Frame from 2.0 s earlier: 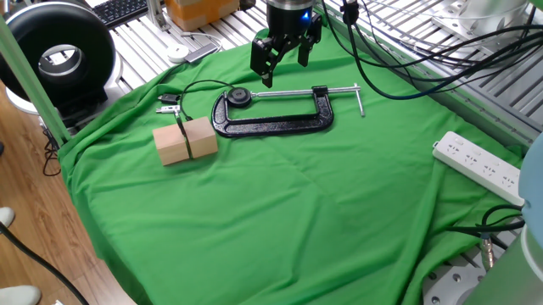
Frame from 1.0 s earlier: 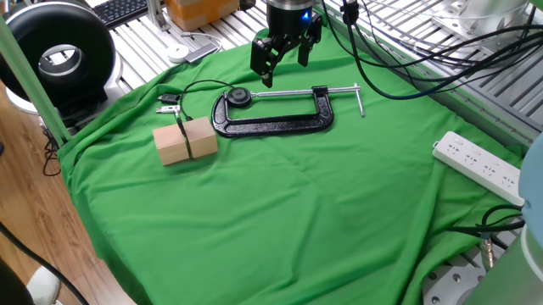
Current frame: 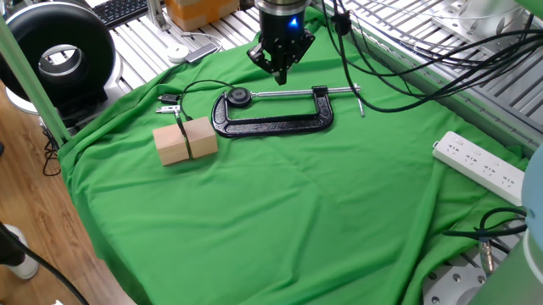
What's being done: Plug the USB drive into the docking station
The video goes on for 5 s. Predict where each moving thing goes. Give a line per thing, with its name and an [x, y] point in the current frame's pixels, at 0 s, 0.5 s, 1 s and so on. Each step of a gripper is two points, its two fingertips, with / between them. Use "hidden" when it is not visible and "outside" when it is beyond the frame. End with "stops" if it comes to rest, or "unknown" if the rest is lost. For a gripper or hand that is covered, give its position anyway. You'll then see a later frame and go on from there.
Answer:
gripper: [279, 82]/[280, 82] [272, 89]/[273, 88] [267, 92]/[267, 92] [270, 94]/[271, 94] [273, 92]/[274, 91] [241, 98]/[247, 96] [225, 102]/[227, 101] [220, 101]/[221, 100] [187, 105]/[196, 102] [156, 110]/[175, 103] [164, 111]/[183, 104]

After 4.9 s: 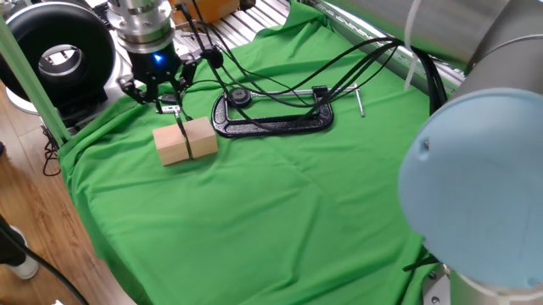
gripper: [159, 111]/[178, 104] [167, 115]/[186, 108] [164, 118]/[183, 112] [161, 119]/[179, 113] [167, 119]/[184, 113] [169, 121]/[187, 116] stops

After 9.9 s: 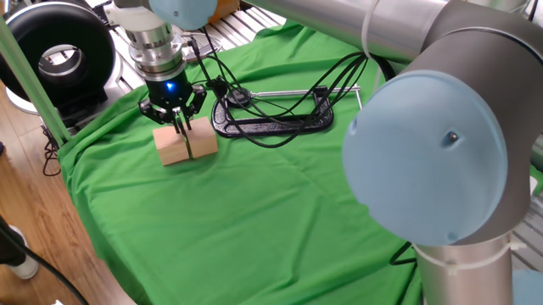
black USB drive: [182, 128] [183, 128] [183, 128] [181, 127] [178, 121] [182, 113] [181, 108] [199, 83] [215, 77] [225, 72] [223, 70]
gripper: [178, 131]/[190, 127] [179, 131]/[189, 128] [185, 129]/[186, 129] [183, 128]/[184, 128] [179, 123]/[180, 123] [182, 114]/[183, 113] [181, 110]/[182, 109] [197, 88]/[197, 87] [223, 68]/[223, 68] stops

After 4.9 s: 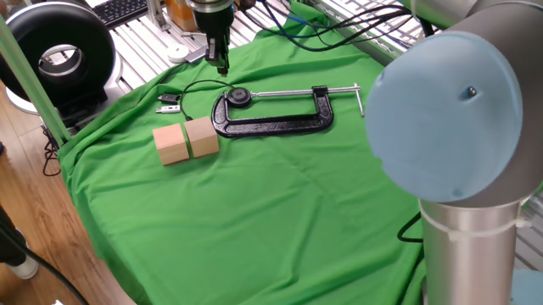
black USB drive: [222, 69] [228, 71] [234, 73] [240, 75] [239, 75] [237, 77] [238, 80] [239, 84] stops
gripper: [223, 72]/[223, 71] [227, 66]/[227, 66] [234, 72]/[234, 72] [239, 78]/[239, 78] [238, 79]/[238, 78] [236, 78]/[235, 78] [234, 82]/[234, 81] [238, 86]/[237, 86] stops

